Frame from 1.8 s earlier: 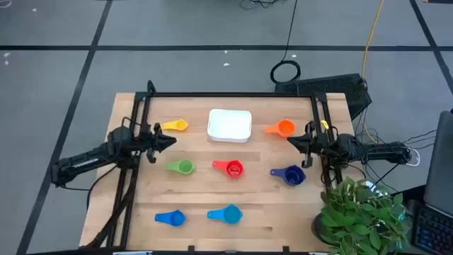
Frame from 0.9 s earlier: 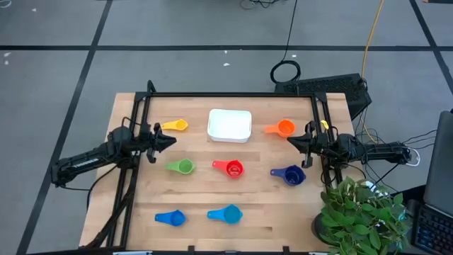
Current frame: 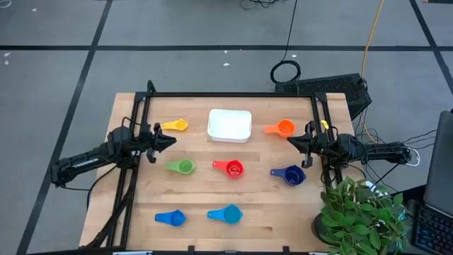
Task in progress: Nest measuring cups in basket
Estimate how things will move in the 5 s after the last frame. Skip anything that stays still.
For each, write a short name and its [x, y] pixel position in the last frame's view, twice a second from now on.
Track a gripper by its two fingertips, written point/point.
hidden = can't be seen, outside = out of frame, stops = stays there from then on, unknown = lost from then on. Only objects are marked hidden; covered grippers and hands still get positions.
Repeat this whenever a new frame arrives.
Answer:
robot's left gripper: [177, 140]/[177, 142] [177, 140]/[177, 142] [177, 140]/[177, 142] [177, 140]/[177, 142] [177, 140]/[177, 142] [177, 140]/[177, 142] [177, 140]/[177, 142] [177, 140]/[177, 142] [177, 140]/[177, 142] [176, 136]/[176, 137] [174, 125]/[174, 126]

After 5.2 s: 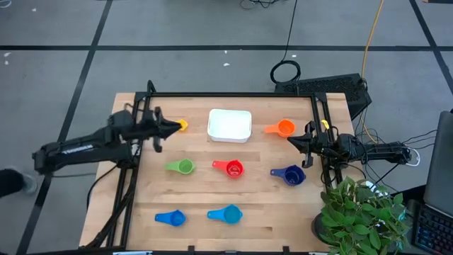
orange measuring cup: [281, 128] [281, 128] [281, 128] [281, 128] [281, 128] [281, 128] [281, 129] [283, 128] [284, 127] [283, 140] [286, 161]
robot's left gripper: [184, 125]/[184, 127] [208, 131]/[208, 134] [213, 129]/[214, 137] stops
robot's right gripper: [287, 140]/[287, 140] [287, 140]/[287, 140] [288, 134]/[288, 134] [285, 129]/[285, 129] [288, 133]/[288, 132] [286, 142]/[288, 133] [285, 137]/[287, 130] [285, 134]/[285, 134] [286, 134]/[286, 134] [282, 153]/[282, 153] [289, 178]/[289, 178]

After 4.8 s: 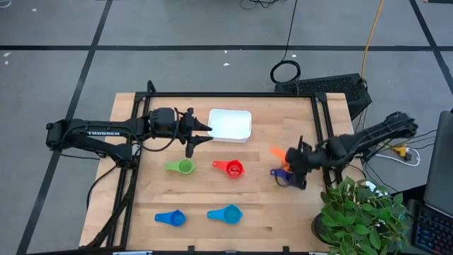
orange measuring cup: [285, 159] [287, 164] [289, 170] [290, 173] [290, 174] [290, 174] [281, 171] [271, 169] [268, 167] stops
navy blue measuring cup: [290, 175] [290, 175] [290, 176] [290, 176] [290, 176] [290, 176] [280, 174] [270, 171] [267, 169] stops
robot's left gripper: [213, 130]/[213, 138] [213, 130]/[213, 138] [213, 134]/[213, 143] [213, 135]/[213, 143] [214, 136]/[213, 144] [214, 136]/[213, 144] [214, 136]/[213, 144] [213, 137]/[213, 145] [214, 145]/[214, 154] [218, 158]/[217, 166] [221, 156]/[220, 170]
robot's right gripper: [287, 170]/[287, 170] [292, 180]/[292, 180] [293, 182]/[293, 182] [293, 185]/[294, 180] [293, 179]/[294, 174] [291, 179]/[292, 175] [279, 177]/[279, 175] [265, 170]/[266, 168] [271, 168]/[271, 165] stops

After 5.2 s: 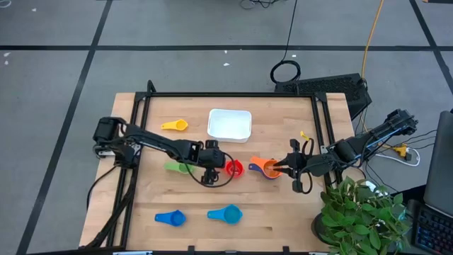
orange measuring cup: [268, 167] [268, 167] [268, 167] [268, 167] [268, 167] [270, 171] [272, 175] stops
red measuring cup: [229, 168] [229, 168] [229, 169] [245, 165] [264, 166] [271, 171] [272, 174] stops
robot's left gripper: [221, 158]/[220, 172] [220, 164]/[219, 172] [220, 164]/[219, 170] [236, 156]/[235, 163] [254, 156]/[252, 162] [263, 161]/[260, 168] [263, 163]/[261, 166] [263, 159]/[261, 164] [258, 155]/[255, 164] [232, 140]/[232, 143] [220, 152]/[220, 153]
robot's right gripper: [274, 168]/[274, 165] [274, 168]/[274, 165] [274, 168]/[274, 165] [275, 167]/[275, 164] [283, 151]/[283, 148] [287, 148]/[287, 145] [286, 149]/[286, 146] [284, 151]/[285, 148] [283, 156]/[283, 153] [276, 166]/[276, 164] [274, 171]/[274, 168]

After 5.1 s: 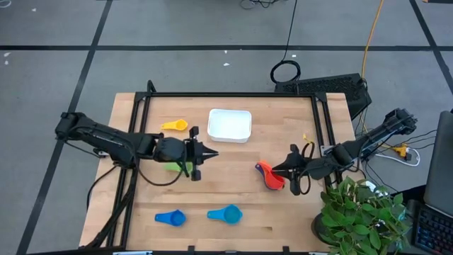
red measuring cup: [272, 175] [272, 175] [272, 175] [272, 175] [272, 174] [272, 172] [272, 170] [274, 168] stops
robot's left gripper: [219, 153]/[219, 154] [219, 154]/[219, 156] [206, 152]/[206, 154] [198, 152]/[198, 154] [200, 154]/[200, 156] [202, 155]/[202, 157] [202, 155]/[202, 157] [202, 155]/[202, 157] [202, 155]/[202, 157] [202, 155]/[202, 157] [206, 157]/[207, 159]
robot's right gripper: [273, 172]/[273, 169] [273, 174]/[274, 171] [275, 175]/[275, 173] [275, 171]/[276, 169] [275, 177]/[275, 174] [277, 182]/[277, 178] [275, 183]/[275, 181] [274, 180]/[274, 180] [278, 177]/[278, 177] [279, 181]/[279, 179] [278, 178]/[280, 171]

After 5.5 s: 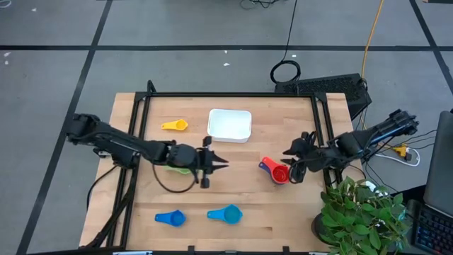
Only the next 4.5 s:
robot's left gripper: [229, 163]/[229, 166] [256, 157]/[254, 170] [266, 159]/[264, 174] [264, 162]/[262, 175] [264, 156]/[264, 169] [264, 154]/[264, 167] [263, 164]/[260, 177] [270, 159]/[265, 172] [273, 163]/[266, 176] [270, 166]/[263, 178]
robot's right gripper: [281, 160]/[283, 154] [283, 158]/[285, 152] [282, 150]/[285, 145] [270, 154]/[273, 149] [272, 157]/[273, 154] [269, 163]/[270, 160] [277, 151]/[278, 149] [279, 146]/[280, 144] stops

